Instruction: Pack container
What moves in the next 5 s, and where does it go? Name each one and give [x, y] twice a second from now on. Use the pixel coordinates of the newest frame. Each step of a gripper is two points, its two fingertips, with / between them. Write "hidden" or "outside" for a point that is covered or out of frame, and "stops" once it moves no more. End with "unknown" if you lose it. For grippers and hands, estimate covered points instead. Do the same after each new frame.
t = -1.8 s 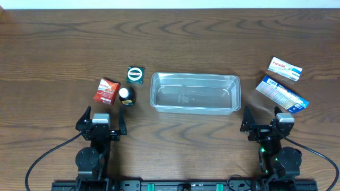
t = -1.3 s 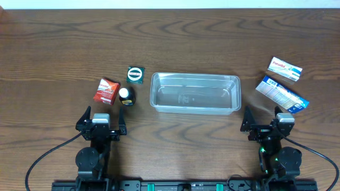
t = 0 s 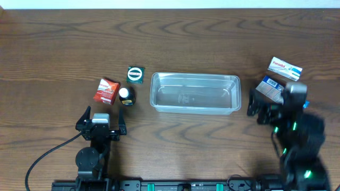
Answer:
blue KoolFever box: [282, 94] [282, 94] [282, 94] [282, 94] [282, 94] [281, 96] [280, 93] [277, 80] [255, 73] [226, 79] [218, 80]
robot's right gripper: [252, 88]/[281, 89] [244, 57]/[273, 60] [278, 73]/[297, 97] [290, 76]/[294, 103] [283, 80]/[287, 105] [284, 93]/[286, 101] [285, 92]/[285, 92] [285, 72]/[285, 72] [252, 69]/[252, 69] [227, 76]/[227, 76] [218, 77]/[218, 77]

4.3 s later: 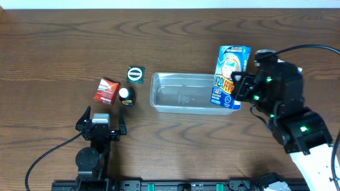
blue KoolFever box: [231, 77] [219, 81] [220, 74] [230, 79] [225, 85] [216, 89] [212, 89] [212, 90] stops
robot's right gripper: [233, 74]/[233, 74] [220, 78]/[220, 78] [219, 70]/[219, 70] [233, 75]/[233, 75] [230, 86]/[230, 86] [224, 90]/[224, 90] [218, 88]/[218, 88] [217, 89]/[217, 90] [217, 88]/[217, 91] [212, 84]/[213, 90] [209, 82]/[213, 88]

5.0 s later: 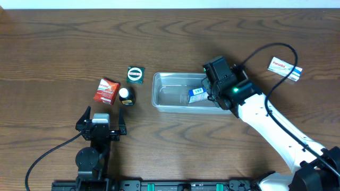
blue KoolFever box: [213, 92] [213, 92] [213, 92] [213, 96] [212, 98] stops
robot's right gripper: [209, 82]/[213, 88] [201, 79]/[212, 79] [201, 84]/[212, 81] [200, 86]/[210, 83] [201, 90]/[211, 87] [202, 104]/[212, 101] [201, 105]/[212, 102] [203, 105]/[215, 102] [203, 105]/[215, 103] [205, 105]/[215, 103] [209, 101]/[209, 101]

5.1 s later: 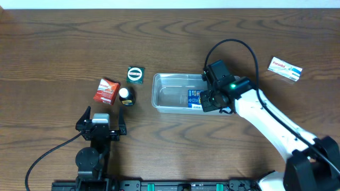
white Panadol box: [285, 69] [285, 69] [285, 69] [285, 69] [285, 69] [285, 69] [285, 69] [285, 69] [286, 71] [280, 72] [277, 66]
robot's right gripper: [208, 102]/[208, 102] [209, 105]/[209, 105] [219, 57]/[239, 56] [275, 42]/[299, 51] [277, 51]/[301, 59] [279, 64]/[301, 75] [277, 58]/[300, 60] [274, 62]/[297, 58] [270, 73]/[291, 70] [271, 74]/[285, 76] [273, 75]/[281, 77]

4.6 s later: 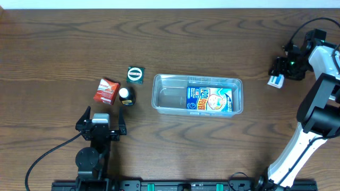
white Panadol box: [278, 72] [276, 64] [274, 56] [246, 54] [223, 61] [222, 68] [216, 83] [212, 95] stops
robot's right gripper: [270, 73]/[283, 76] [273, 75]/[280, 77] [270, 61]/[278, 63] [233, 61]/[242, 59] [218, 64]/[227, 61] [219, 74]/[227, 68] [219, 85]/[225, 74] [201, 92]/[213, 71] [193, 100]/[211, 93] [194, 109]/[214, 107] [196, 107]/[218, 106]

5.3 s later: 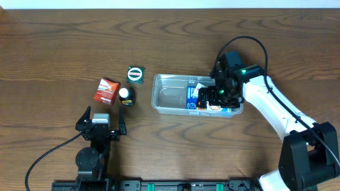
robot's left gripper: [90, 108]/[120, 109] [90, 108]/[120, 109] [90, 108]/[120, 109] [90, 108]/[120, 109] [90, 108]/[120, 109] [90, 108]/[120, 109] [90, 108]/[120, 109] [90, 108]/[120, 109] [90, 108]/[120, 109] [90, 108]/[120, 109] [99, 110]/[127, 112]
robot's right gripper: [197, 105]/[220, 105] [199, 101]/[222, 104] [200, 97]/[223, 101] [201, 97]/[223, 100] [202, 95]/[224, 97] [205, 98]/[225, 99] [206, 93]/[228, 90] [206, 93]/[231, 89] [266, 57]/[294, 71] [297, 55]/[315, 80] [297, 56]/[315, 81]

